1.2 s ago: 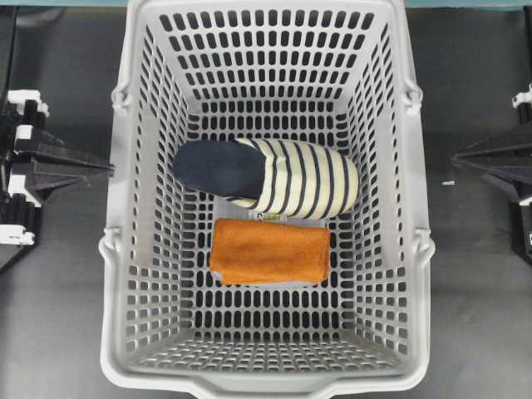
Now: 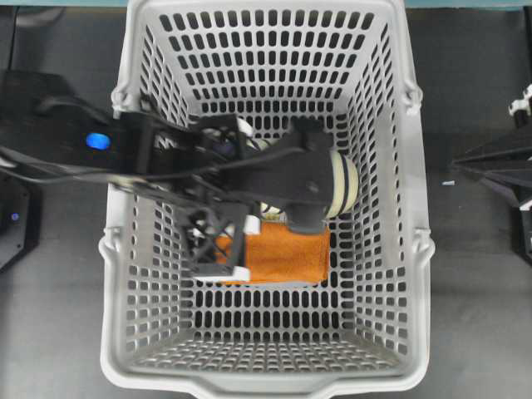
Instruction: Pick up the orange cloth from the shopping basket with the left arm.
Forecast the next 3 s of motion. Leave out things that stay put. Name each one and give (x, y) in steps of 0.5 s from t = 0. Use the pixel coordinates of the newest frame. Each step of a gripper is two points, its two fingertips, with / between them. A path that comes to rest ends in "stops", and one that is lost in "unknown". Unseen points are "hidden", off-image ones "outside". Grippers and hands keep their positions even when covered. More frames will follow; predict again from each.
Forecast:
orange cloth: (270, 252) (270, 252) (270, 252) (269, 252) (269, 248) (264, 235) (248, 215)
left gripper: (241, 156)/(233, 249) (256, 188)/(249, 267) (265, 212)/(259, 280) (262, 229)/(258, 272) (259, 237)/(257, 249) (248, 213)/(247, 226) (230, 183)/(228, 198)
right gripper: (453, 160)/(453, 165) (454, 161)/(454, 167) (453, 163)/(453, 169) (452, 164)/(452, 170) (454, 163)/(454, 169) (459, 161)/(459, 167) (465, 160)/(465, 165)

